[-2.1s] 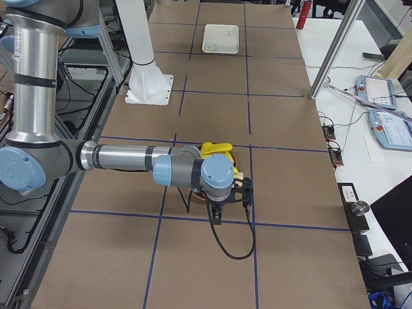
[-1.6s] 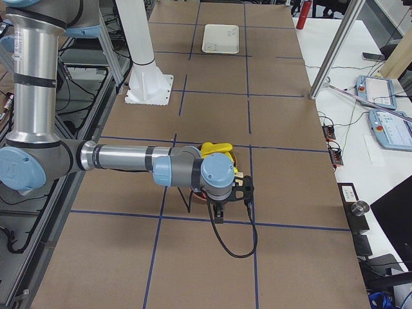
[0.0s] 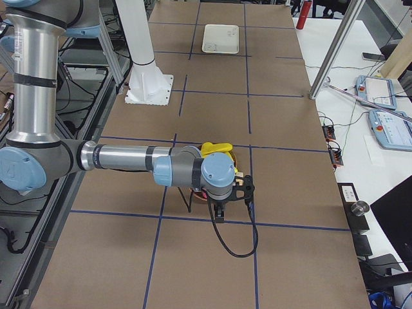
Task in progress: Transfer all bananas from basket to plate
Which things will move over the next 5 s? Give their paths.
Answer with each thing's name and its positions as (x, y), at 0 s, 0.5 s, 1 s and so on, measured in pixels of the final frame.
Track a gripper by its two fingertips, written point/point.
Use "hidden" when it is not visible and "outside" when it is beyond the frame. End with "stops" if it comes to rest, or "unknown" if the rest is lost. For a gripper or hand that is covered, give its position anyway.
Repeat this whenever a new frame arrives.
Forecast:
robot's right gripper: (220, 192)/(220, 216) (223, 187)/(225, 210) (229, 171)/(235, 192) (230, 147)/(237, 166) (229, 132)/(233, 149) (221, 129)/(226, 145) (217, 132)/(222, 146) (216, 135)/(221, 149) (214, 138)/(219, 150) (214, 141)/(218, 151) (212, 144)/(216, 154)

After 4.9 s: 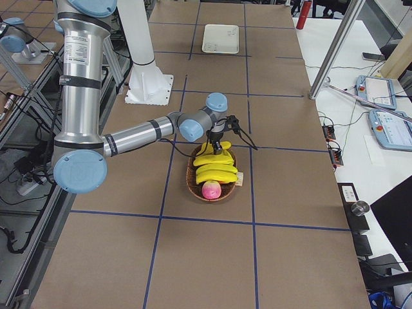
short yellow banana: (214, 149) (214, 149) (215, 145) (216, 131) (217, 118) (219, 99) (221, 78) (220, 66) (217, 62) (214, 58) (214, 58)
robot's left gripper: outside outside outside outside outside outside (237, 12)/(238, 14) (236, 34)/(239, 33) (232, 42)/(236, 37) (222, 51)/(227, 45) (217, 59)/(222, 53)
robot's right gripper: (212, 143)/(216, 154) (211, 144)/(215, 154) (212, 145)/(214, 152) (212, 134)/(214, 141) (215, 117)/(217, 124) (220, 88)/(222, 95) (218, 69)/(219, 76) (216, 62)/(217, 69) (214, 58)/(215, 65) (212, 55)/(212, 62) (211, 55)/(211, 62)

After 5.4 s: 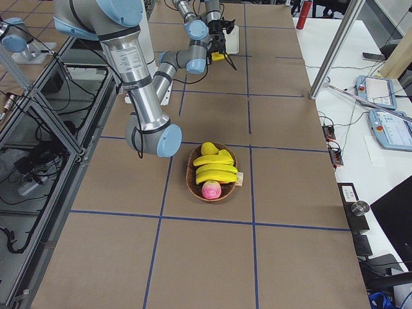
short yellow banana: (213, 57) (215, 58) (218, 58) (220, 54) (223, 43) (227, 33) (228, 27) (226, 28) stops
robot's left gripper: (217, 60)/(221, 54) (219, 60)/(220, 58) (219, 60)/(221, 58) (226, 60)/(228, 60) (232, 48)/(234, 48) (234, 31)/(235, 33) (232, 27)/(232, 29) (227, 27)/(228, 29) (226, 27)/(227, 30) (226, 25)/(227, 30) (231, 25)/(233, 30)
robot's right gripper: (210, 54)/(211, 61) (210, 53)/(211, 62) (209, 49)/(211, 65) (210, 47)/(212, 64) (212, 48)/(214, 64) (215, 50)/(216, 66) (217, 52)/(218, 68) (217, 52)/(218, 68) (217, 53)/(218, 69) (220, 58)/(220, 74) (223, 76)/(224, 91)

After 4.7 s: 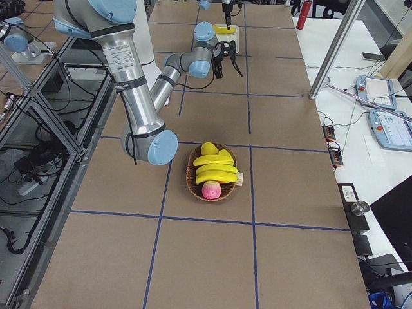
long yellow banana: (214, 160) (214, 160) (214, 160) (214, 160) (214, 160) (214, 160) (214, 160) (214, 160) (214, 160) (213, 159) (215, 147)
robot's left gripper: (227, 25)/(228, 31) (232, 26)/(235, 31) (230, 41)/(234, 45) (227, 48)/(231, 52) stops
robot's right gripper: (222, 61)/(222, 76) (221, 86)/(221, 100) (211, 113)/(212, 128) (211, 135)/(212, 150) (212, 147)/(212, 162) (211, 150)/(211, 165) (209, 150)/(209, 163) (207, 152)/(208, 165) (207, 154)/(207, 165) (206, 156)/(207, 164) (207, 147)/(207, 154)

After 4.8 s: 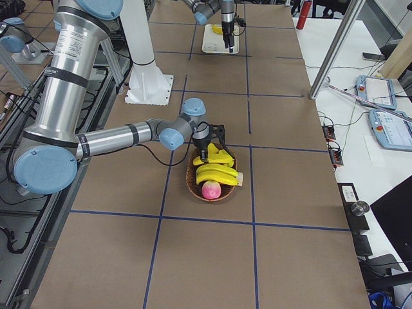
long yellow banana: (213, 159) (219, 131) (222, 105) (220, 85) (219, 65) (218, 60) (217, 59) (219, 59) (221, 58) (222, 50) (222, 41)
robot's left gripper: (227, 49)/(231, 53) (227, 49)/(231, 53) (228, 50)/(232, 53) (227, 54)/(232, 52) (225, 56)/(230, 53) (219, 61)/(225, 57) (218, 64)/(222, 61) (220, 64)/(222, 63) (224, 62)/(226, 62) (229, 51)/(231, 52) (225, 40)/(227, 41)
robot's right gripper: (206, 153)/(206, 160) (208, 132)/(208, 139) (220, 98)/(221, 105) (218, 70)/(218, 77) (210, 59)/(211, 65) (209, 56)/(209, 63) (209, 56)/(209, 63) (208, 52)/(209, 66) (208, 50)/(209, 66) (212, 53)/(213, 69) (214, 56)/(214, 72)

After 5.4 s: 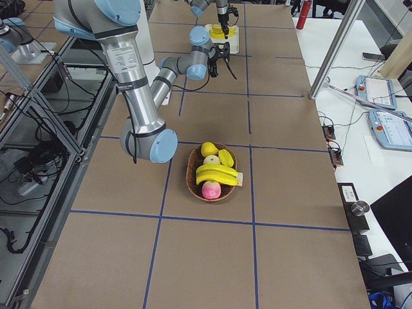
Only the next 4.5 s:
robot's left gripper: (225, 38)/(226, 40) (226, 35)/(227, 37) (227, 32)/(229, 37) (228, 27)/(231, 31) (230, 34)/(235, 36) (229, 40)/(234, 42) stops
robot's right gripper: (217, 59)/(217, 75) (225, 72)/(225, 87) (228, 88)/(229, 103) (226, 107)/(228, 122) (222, 131)/(224, 146) (219, 148)/(221, 162) (217, 154)/(219, 165) (214, 157)/(215, 168) (211, 161)/(212, 170) (210, 162)/(211, 171)

